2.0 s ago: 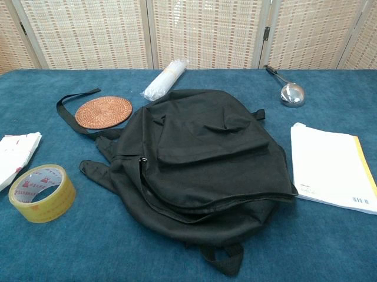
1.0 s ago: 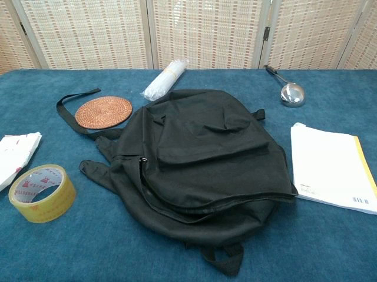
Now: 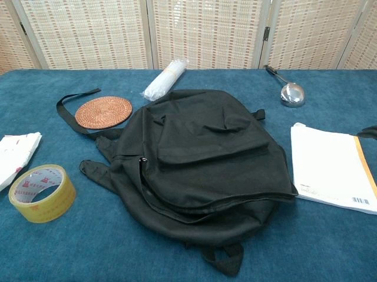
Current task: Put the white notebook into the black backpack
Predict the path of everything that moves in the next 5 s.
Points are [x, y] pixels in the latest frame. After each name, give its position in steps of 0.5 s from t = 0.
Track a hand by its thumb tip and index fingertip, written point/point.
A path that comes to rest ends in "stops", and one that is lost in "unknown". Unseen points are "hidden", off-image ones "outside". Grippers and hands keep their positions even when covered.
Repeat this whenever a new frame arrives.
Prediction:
white notebook: [331, 167] [331, 167] [327, 165] [316, 159] [302, 151] [297, 145] [297, 144] [299, 145] [311, 141] [344, 95] [335, 41]
left robot hand: outside outside outside outside outside outside outside outside outside [17, 124]/[49, 63] [80, 159]/[125, 106]
right robot hand: [376, 188]/[357, 135] [376, 194]/[344, 145] [373, 192]/[336, 146] [358, 183]/[322, 139] [341, 182]/[294, 134] [331, 174]/[284, 123] [330, 170]/[297, 142] [333, 170]/[316, 155] [345, 163]/[338, 151] [361, 109]/[376, 102] [357, 55]/[376, 46]

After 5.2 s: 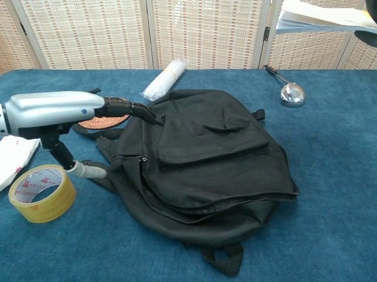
white notebook: [332, 19] [328, 25] [331, 31] [333, 36] [334, 36] [332, 27] [315, 27] [275, 111] [239, 180] [216, 176] [200, 160]
black backpack: [199, 167] [199, 167] [199, 167] [199, 167] [199, 167] [200, 166] [201, 159] [201, 155] [201, 153] stops
left robot hand: [105, 173]/[155, 123] [159, 201]/[210, 152] [186, 214]/[229, 172] [189, 200]/[213, 174] [190, 181]/[201, 165] [193, 157]/[194, 145] [182, 104]/[182, 90] [179, 87]/[179, 75] [179, 83]/[178, 71] [177, 80]/[176, 69] [176, 79]/[175, 68]
right robot hand: [355, 33]/[376, 23] [350, 39]/[376, 33] [352, 45]/[376, 38] [353, 49]/[376, 43] [355, 49]/[376, 42] [360, 43]/[376, 32] [367, 52]/[376, 32] [342, 133]/[362, 110] [298, 195]/[316, 179] [260, 192]/[267, 180] [234, 177]/[237, 170]

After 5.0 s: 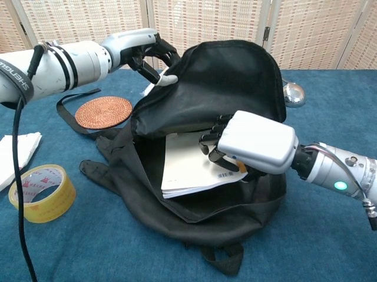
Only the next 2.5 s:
white notebook: [200, 160] [193, 154] [198, 156] hidden hidden hidden
black backpack: [202, 151] [202, 151] [201, 152] [200, 159] [199, 167] [199, 167]
left robot hand: [176, 79]/[175, 68] [173, 79]/[172, 68] [172, 82]/[170, 71] [168, 89]/[173, 70] [146, 94]/[160, 65] [80, 82]/[91, 52]
right robot hand: [234, 177]/[237, 170] [226, 172]/[227, 164] [235, 169]/[201, 139] [285, 158]/[229, 103] [352, 138]/[302, 68] [376, 115]/[352, 41]

